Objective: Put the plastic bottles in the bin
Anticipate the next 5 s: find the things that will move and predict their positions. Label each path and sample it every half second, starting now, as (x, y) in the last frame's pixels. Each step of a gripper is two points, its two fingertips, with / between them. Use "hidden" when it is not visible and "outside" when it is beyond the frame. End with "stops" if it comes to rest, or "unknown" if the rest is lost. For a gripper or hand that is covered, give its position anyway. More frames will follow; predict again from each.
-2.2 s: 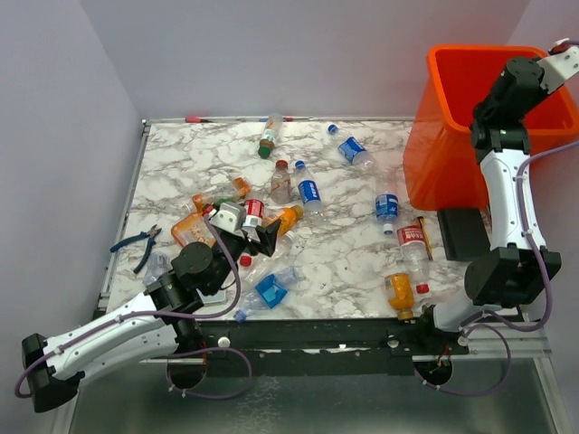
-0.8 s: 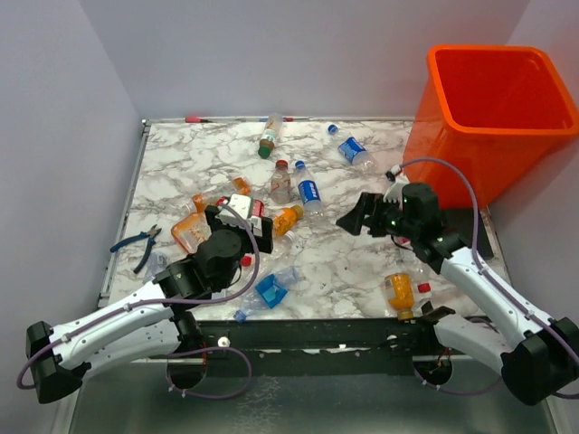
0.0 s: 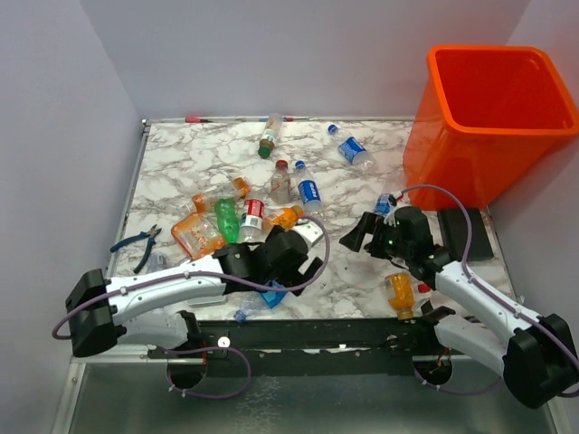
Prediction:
crushed bottle with blue label: (271, 291) (271, 291) (281, 255) (291, 219) (299, 187) (295, 182) (308, 170) (311, 177) (306, 193) (306, 199) (314, 209)
robot's left gripper: (280, 256)/(306, 278) (279, 275)/(294, 291) (295, 269)/(303, 278) (289, 179)/(299, 182) (285, 166)/(289, 167) (280, 162)/(283, 163) (273, 165)/(287, 167) (241, 160)/(276, 193) (298, 197)/(302, 234) (308, 199)/(307, 210) (307, 199)/(309, 205)
robot's right gripper: (341, 240)/(364, 246) (347, 237)/(369, 242) (353, 223)/(376, 226) (352, 212)/(366, 200) (336, 219)/(339, 206) (326, 230)/(328, 219) (323, 220)/(324, 217) (341, 216)/(347, 213) (337, 224)/(343, 221) (338, 231)/(344, 227) (346, 220)/(362, 202)

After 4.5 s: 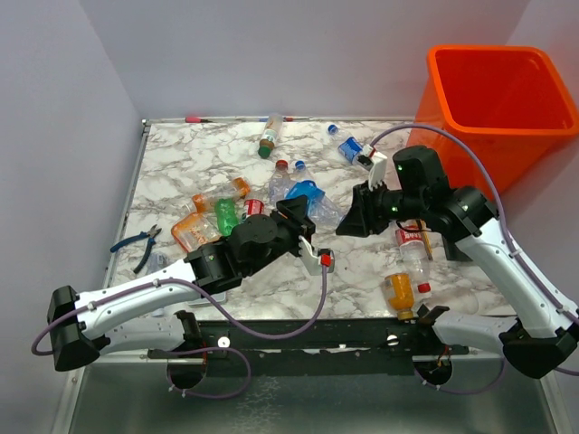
crushed bottle with blue label: (306, 199) (314, 209) (321, 219) (328, 227) (353, 201) (404, 123) (453, 55) (463, 67) hidden hidden hidden
robot's left gripper: (308, 199)/(307, 210) (307, 199)/(309, 205) (331, 232)/(334, 238) (330, 231)/(334, 235) (332, 231)/(335, 235) (301, 204)/(327, 228) (238, 198)/(273, 211) (232, 201)/(268, 211) (236, 204)/(272, 215) (233, 206)/(269, 214) (257, 215)/(288, 233)
robot's right gripper: (338, 230)/(344, 227) (345, 220)/(361, 203) (343, 195)/(358, 175) (340, 199)/(355, 180) (335, 198)/(341, 193) (360, 149)/(369, 144) (495, 9)/(510, 17) (507, 30)/(518, 39) (464, 40)/(493, 61) (413, 44)/(441, 50) (344, 209)/(365, 208)

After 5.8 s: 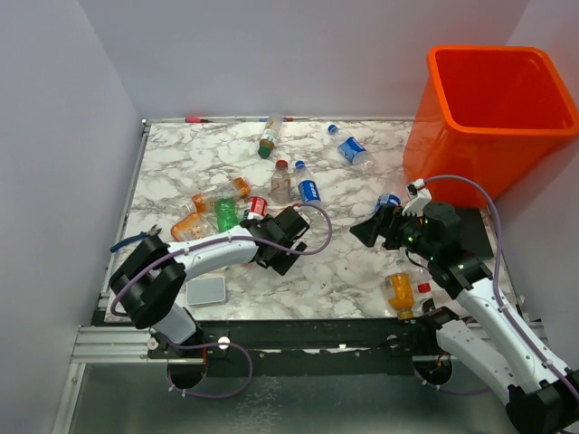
clear unlabelled bottle: hidden hidden (300, 223) (310, 231) (308, 230) (308, 231) (319, 218) (368, 162) (463, 85) (498, 58) (473, 69)
robot's left gripper: (260, 247)/(281, 266) (272, 253)/(280, 260) (295, 213)/(305, 222) (310, 223)/(317, 232) (313, 223)/(318, 232) (313, 224)/(318, 233) (307, 215)/(322, 238) (287, 202)/(308, 223) (276, 196)/(301, 213) (270, 197)/(297, 212) (270, 199)/(297, 214)
robot's right gripper: (352, 228)/(374, 228) (352, 229)/(375, 229) (354, 212)/(371, 208) (343, 209)/(357, 199) (323, 203)/(339, 192) (319, 196)/(329, 190) (319, 197)/(324, 194) (387, 125)/(397, 120) (494, 49)/(510, 53) (537, 16)/(551, 24) (491, 38)/(500, 45)

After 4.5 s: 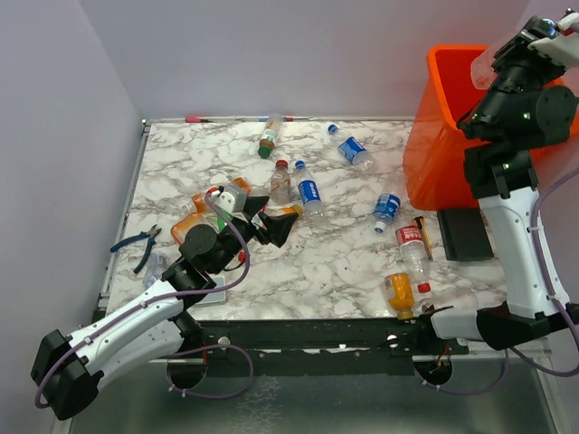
clear unlabelled bottle: (500, 58) (474, 68) (470, 77) hidden hidden hidden hidden hidden hidden hidden hidden
small orange bottle: (400, 295) (400, 295) (400, 295) (400, 295) (400, 295) (400, 295) (400, 295) (400, 295) (402, 294) (384, 279) (320, 231)
robot's left gripper: (270, 197)/(297, 212) (270, 199)/(297, 214) (272, 201)/(300, 216) (267, 199)/(296, 210) (248, 198)/(282, 203) (258, 216)/(289, 225) (339, 263)/(364, 277) (380, 279)/(404, 293) (391, 284)/(414, 297) (376, 284)/(391, 292) (292, 211)/(304, 211)
robot's right gripper: (537, 17)/(552, 25) (492, 36)/(501, 43) (465, 53)/(489, 72) (452, 19)/(479, 32) (348, 182)/(366, 181) (354, 232)/(373, 235) (395, 224)/(416, 240) (411, 219)/(430, 238) (414, 222)/(434, 241) (410, 222)/(431, 237) (364, 206)/(380, 206)

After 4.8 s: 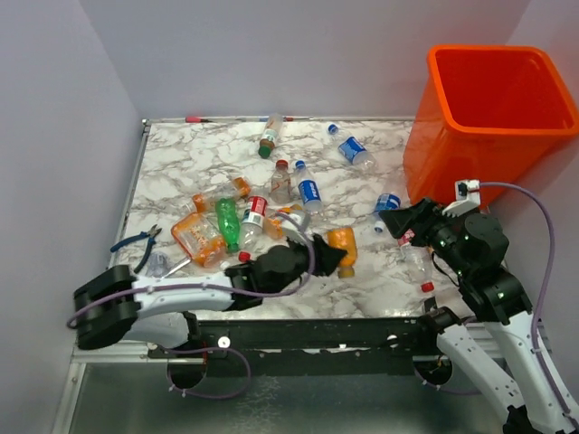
small orange bottle: (343, 250) (273, 194) (270, 192) (267, 190) (297, 187) (312, 211) (313, 226) (314, 231) (316, 235) (322, 234) (326, 231)
robot's left gripper: (332, 247)/(346, 251) (267, 202)/(275, 197) (265, 199)/(271, 194) (261, 198)/(267, 192) (238, 184)/(270, 186) (282, 205)/(294, 243) (298, 210)/(300, 248) (304, 217)/(306, 242) (310, 228)/(321, 252) (323, 234)/(336, 253) (322, 231)/(336, 249)
robot's right gripper: (381, 211)/(401, 215) (321, 221)/(332, 215) (289, 208)/(302, 201) (282, 207)/(287, 204) (311, 200)/(319, 196) (332, 231)/(341, 225) (325, 240)/(333, 232) (322, 239)/(330, 231) (339, 220)/(354, 202) (316, 210)/(332, 197) (315, 211)/(323, 204)

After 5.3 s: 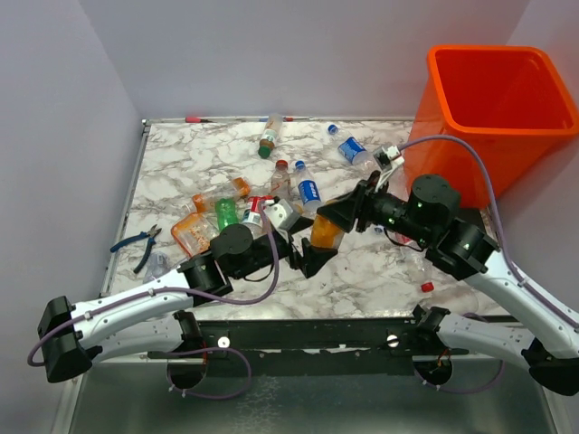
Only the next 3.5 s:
small orange bottle: (327, 230) (419, 160) (524, 94) hidden hidden hidden hidden hidden
robot's left gripper: (315, 222)/(337, 249) (246, 199)/(280, 214) (226, 204)/(263, 213) (232, 206)/(269, 215) (231, 210)/(267, 217) (233, 218)/(268, 223) (244, 214)/(279, 223) (245, 216)/(280, 225)
robot's right gripper: (320, 207)/(329, 201) (455, 54)/(477, 59) (534, 57)/(548, 68) (515, 55)/(544, 81) (429, 47)/(464, 61) (324, 205)/(347, 203) (307, 198)/(332, 199) (305, 205)/(327, 205)

